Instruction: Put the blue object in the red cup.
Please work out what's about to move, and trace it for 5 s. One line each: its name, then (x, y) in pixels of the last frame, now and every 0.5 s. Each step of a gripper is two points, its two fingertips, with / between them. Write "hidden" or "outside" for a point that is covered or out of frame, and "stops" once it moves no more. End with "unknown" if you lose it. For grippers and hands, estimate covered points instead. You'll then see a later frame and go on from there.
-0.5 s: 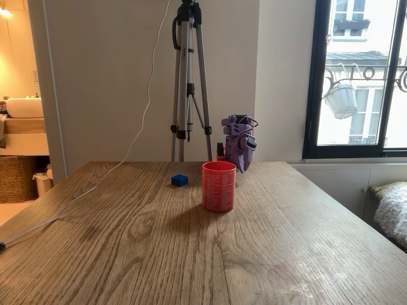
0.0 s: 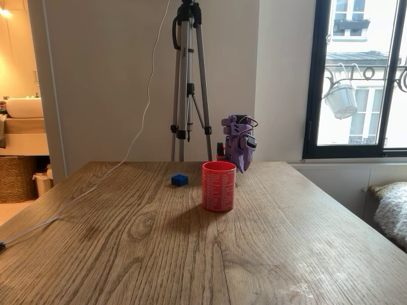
blue toy brick: (179, 180) (179, 180) (179, 180) (179, 180) (179, 180) (179, 180) (179, 180) (179, 180) (179, 180) (180, 180) (174, 171)
purple robot gripper: (242, 172)/(245, 171) (242, 172)/(245, 171) (242, 172)/(245, 171) (228, 170)/(231, 168) (204, 165)/(207, 164) (181, 161)/(184, 160) (176, 163)/(184, 162) (175, 167)/(189, 166) (174, 175)/(192, 171) (172, 183)/(189, 177) (165, 173)/(179, 169)

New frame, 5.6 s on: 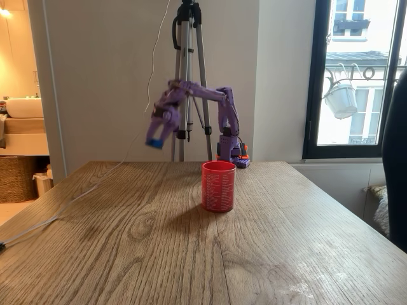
blue toy brick: (155, 143) (193, 97) (239, 123) (227, 139) (217, 151) hidden hidden hidden hidden hidden hidden
purple robot gripper: (147, 144)/(160, 143) (187, 97)/(198, 98) (237, 128)/(241, 123) (223, 144)/(228, 137) (213, 152)/(217, 145) (217, 132)/(220, 127) (221, 112)/(223, 110) (225, 112)/(227, 111) (231, 142)/(233, 141) (235, 166)/(237, 165) (235, 166)/(237, 165)

